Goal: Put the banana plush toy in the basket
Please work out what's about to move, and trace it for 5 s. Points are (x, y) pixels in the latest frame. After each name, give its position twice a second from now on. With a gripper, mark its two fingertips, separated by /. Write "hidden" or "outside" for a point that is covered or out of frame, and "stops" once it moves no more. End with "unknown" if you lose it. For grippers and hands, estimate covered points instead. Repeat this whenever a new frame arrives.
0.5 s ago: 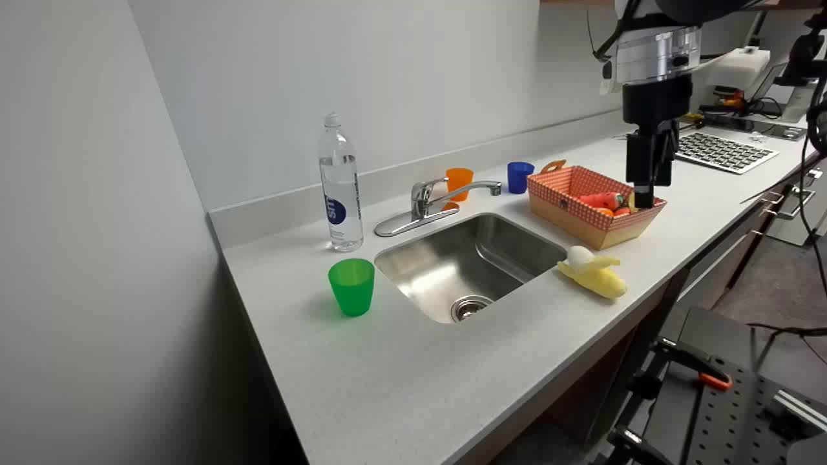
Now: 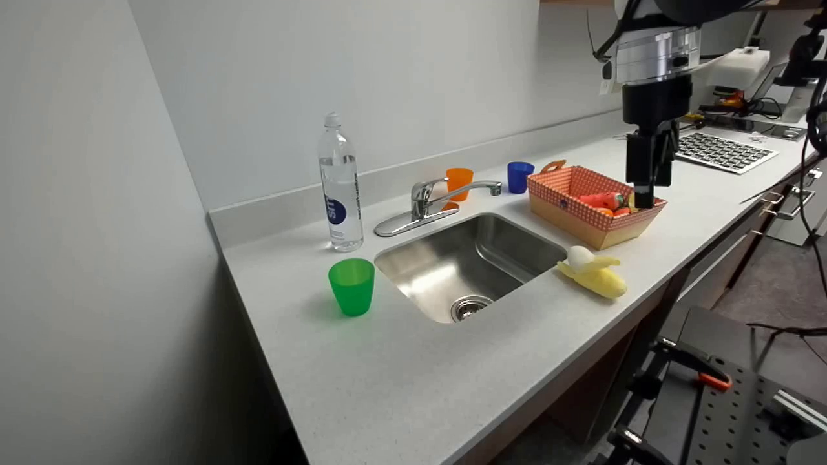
yellow banana plush toy: (593, 274) (593, 274) (593, 274) (593, 274) (593, 274) (593, 274) (592, 269) (578, 233) (561, 182) (563, 160) (578, 156)
gripper: (661, 184)/(645, 205) (662, 184)/(644, 205) (646, 186)/(623, 207) (622, 205)/(598, 226) (619, 236)/(593, 259) (616, 254)/(593, 281) (612, 270)/(601, 283) (592, 242)/(589, 244) (572, 183)/(569, 185) (569, 150)/(566, 152) (590, 145)/(587, 146)

